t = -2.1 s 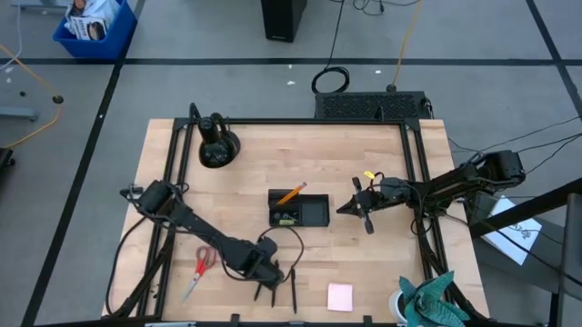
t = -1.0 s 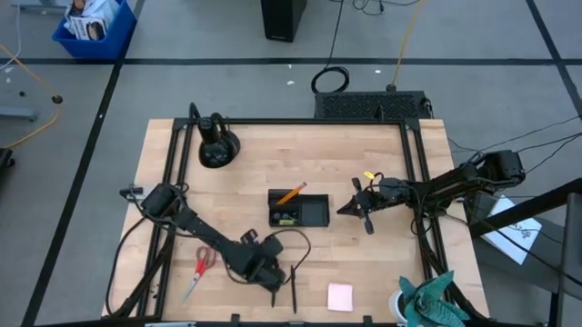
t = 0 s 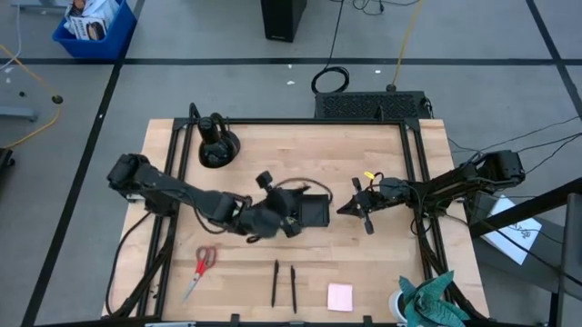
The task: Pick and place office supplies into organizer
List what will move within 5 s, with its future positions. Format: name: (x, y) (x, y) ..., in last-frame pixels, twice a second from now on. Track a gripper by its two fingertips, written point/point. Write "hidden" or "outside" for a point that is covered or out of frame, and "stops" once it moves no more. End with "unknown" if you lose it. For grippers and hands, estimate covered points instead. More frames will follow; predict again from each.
robot's left gripper: (301, 188)/(302, 189) (299, 187)/(300, 189) (294, 186)/(295, 188) (294, 192)/(294, 193) (294, 192)/(295, 195) (293, 186)/(296, 197) (296, 194)/(298, 206) (286, 256)/(292, 263) (273, 266)/(280, 271) (271, 262)/(282, 271) (273, 264)/(285, 272)

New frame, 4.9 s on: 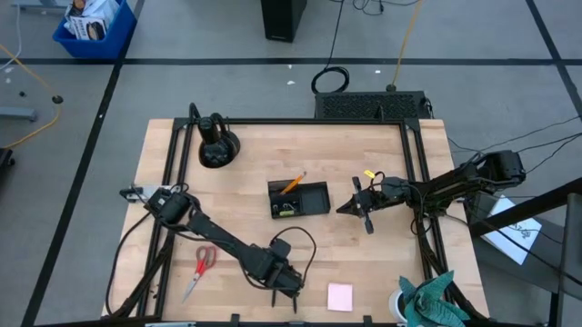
black pen: (275, 283) (275, 283) (270, 280) (266, 277) hidden hidden (301, 180) (296, 182) (291, 185) (286, 186) (286, 188)
robot's left gripper: (272, 261)/(284, 270) (270, 267)/(281, 274) (273, 270)/(276, 272) (273, 253)/(275, 256) (276, 194)/(278, 197) (303, 182)/(304, 184) (315, 182)/(316, 185) (307, 170)/(307, 174) (301, 179)/(301, 182) (291, 180)/(291, 183) (292, 185)/(292, 188)

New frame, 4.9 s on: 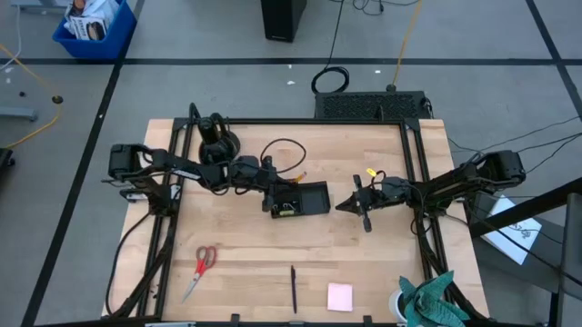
robot's left gripper: (291, 185)/(291, 187) (292, 185)/(293, 188) (293, 182)/(293, 191) (299, 177)/(301, 188) (283, 239)/(288, 245) (307, 284)/(310, 288) (324, 288)/(327, 293) (312, 293)/(312, 293) (303, 299)/(303, 299) (287, 302)/(287, 302) (285, 293)/(285, 293)
robot's right gripper: (335, 207)/(335, 207) (335, 207)/(335, 207) (335, 207)/(335, 207) (335, 207)/(335, 207) (336, 210)/(336, 210) (339, 219)/(338, 219) stops

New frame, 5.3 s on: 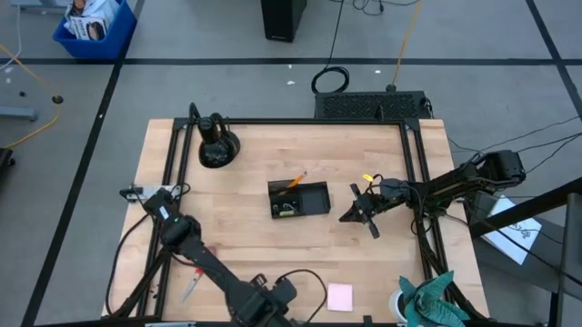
black pen: hidden hidden (253, 307) (252, 305) (251, 298) hidden (261, 281) stops
robot's left gripper: (283, 304)/(283, 304) outside (240, 322)/(240, 322) (241, 310)/(241, 310) (241, 285)/(241, 285) (257, 263)/(257, 263) (261, 263)/(261, 264) (270, 270)/(279, 280) (269, 270)/(277, 281) (264, 271)/(272, 282) (270, 278)/(271, 279)

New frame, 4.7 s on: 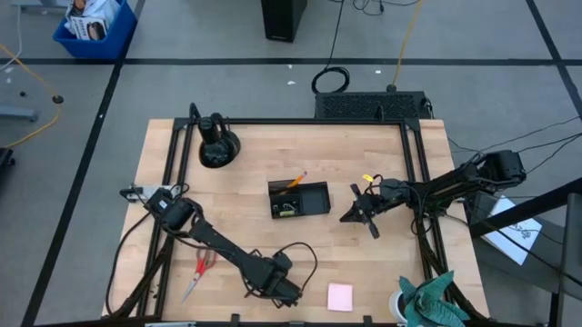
black pen: (261, 281) (263, 282) (279, 245) (280, 219) (277, 196) (283, 187) (285, 182) (286, 184) (286, 187) stops
robot's left gripper: (266, 273)/(271, 281) (271, 276)/(271, 277) (289, 244)/(290, 245) (294, 205)/(294, 206) (293, 196)/(293, 198) (291, 182)/(291, 183) (291, 177)/(291, 178) (291, 181)/(291, 183) (292, 184)/(292, 185) (292, 182)/(293, 189) (275, 177)/(277, 186)

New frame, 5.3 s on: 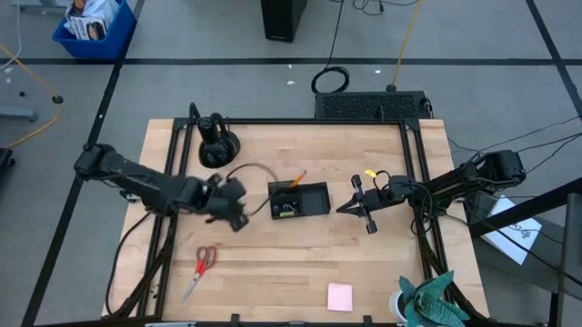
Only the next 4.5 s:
red-handled scissors: (201, 269) (201, 269) (201, 269) (201, 269) hidden hidden hidden (285, 199) (294, 177) (281, 164)
robot's left gripper: (242, 195)/(247, 203) (219, 232)/(225, 238) (202, 252)/(210, 257) (202, 256)/(209, 262) (210, 259)/(212, 262) (228, 252)/(229, 254) (255, 226)/(256, 227) (293, 196)/(294, 196) (306, 170)/(306, 171) (286, 162)/(287, 163)

